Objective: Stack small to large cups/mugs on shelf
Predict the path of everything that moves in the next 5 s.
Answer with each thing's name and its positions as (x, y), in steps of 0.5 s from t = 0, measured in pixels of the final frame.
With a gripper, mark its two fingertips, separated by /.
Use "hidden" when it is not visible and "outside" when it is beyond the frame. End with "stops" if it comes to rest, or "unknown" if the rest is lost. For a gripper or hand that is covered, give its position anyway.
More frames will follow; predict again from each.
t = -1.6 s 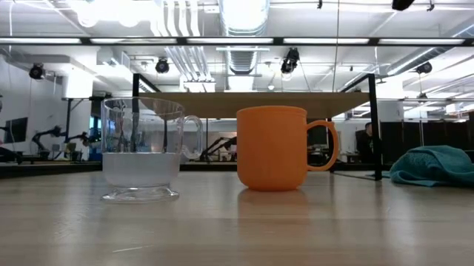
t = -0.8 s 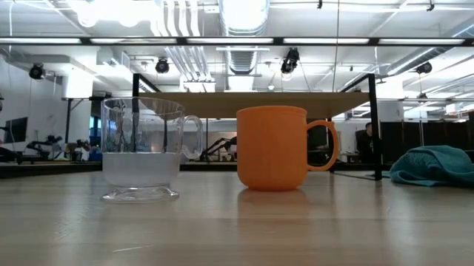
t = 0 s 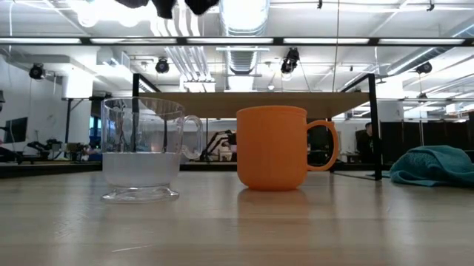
robot's left gripper: outside outside outside outside outside outside outside (206, 26)/(205, 21) (206, 16)/(205, 13) (200, 9)/(198, 5) (199, 10)/(197, 6)
robot's right gripper: outside outside outside outside outside outside outside outside outside/(448, 6) outside outside

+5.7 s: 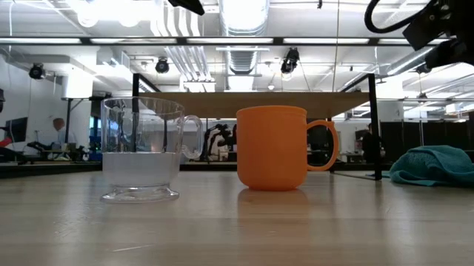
gray-blue cup: hidden hidden hidden hidden hidden hidden hidden hidden hidden (402, 22) (357, 24)
robot's left gripper: (199, 10)/(197, 6) (199, 10)/(197, 6) (199, 10)/(197, 6) (199, 10)/(197, 6) (199, 10)/(197, 6) (199, 10)/(197, 6) (199, 10)/(197, 6) (199, 10)/(197, 6) (199, 10)/(197, 6) (197, 9)/(196, 5) outside
robot's right gripper: outside outside outside outside outside outside outside outside outside (413, 10)/(413, 10) outside

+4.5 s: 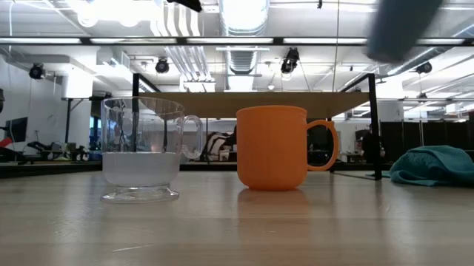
gray-blue cup: (402, 22) (354, 25) (305, 27) (304, 42) (313, 51) (321, 45) (333, 66) (331, 70) stops
robot's left gripper: (197, 8)/(195, 4) outside outside outside outside outside outside outside outside (197, 4)/outside (212, 21)/(211, 12)
robot's right gripper: (402, 5)/(402, 5) outside (304, 19)/(304, 19) (312, 45)/(312, 45) (319, 54)/(319, 54) (324, 45)/(324, 45) (333, 63)/(333, 63) (335, 66)/(334, 68) (323, 58)/(323, 61) (308, 20)/(309, 26) outside

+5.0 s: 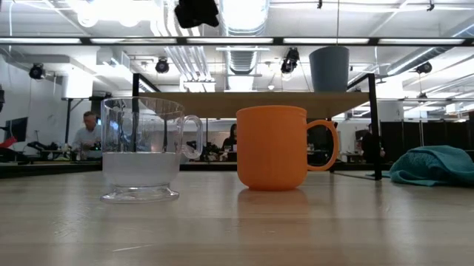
orange mug: (277, 148) (277, 148) (277, 148) (277, 148) (277, 148) (277, 148) (277, 148) (277, 148) (276, 119) (275, 71) (268, 58)
robot's left gripper: (212, 21)/(211, 12) (232, 62)/(235, 53) (246, 84)/(251, 77) (251, 109)/(257, 101) (233, 95)/(240, 86) (260, 72)/(260, 61) (261, 81)/(257, 74) (263, 103)/(259, 97) (264, 121)/(261, 117) (246, 94)/(246, 94) outside

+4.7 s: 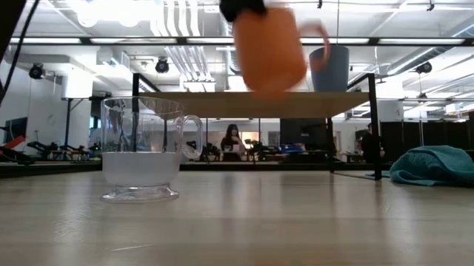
orange mug: (274, 52) (263, 62) (252, 72) stops
robot's left gripper: (257, 16)/(257, 16) (243, 27)/(243, 27) (243, 43)/(243, 43) (245, 64)/(245, 64) (249, 47)/(249, 43) (244, 5)/outside outside outside outside outside outside
robot's right gripper: outside outside outside outside outside outside outside (233, 4)/(230, 10) (202, 34)/(197, 41) (176, 9)/(166, 25) (185, 41)/(172, 56)

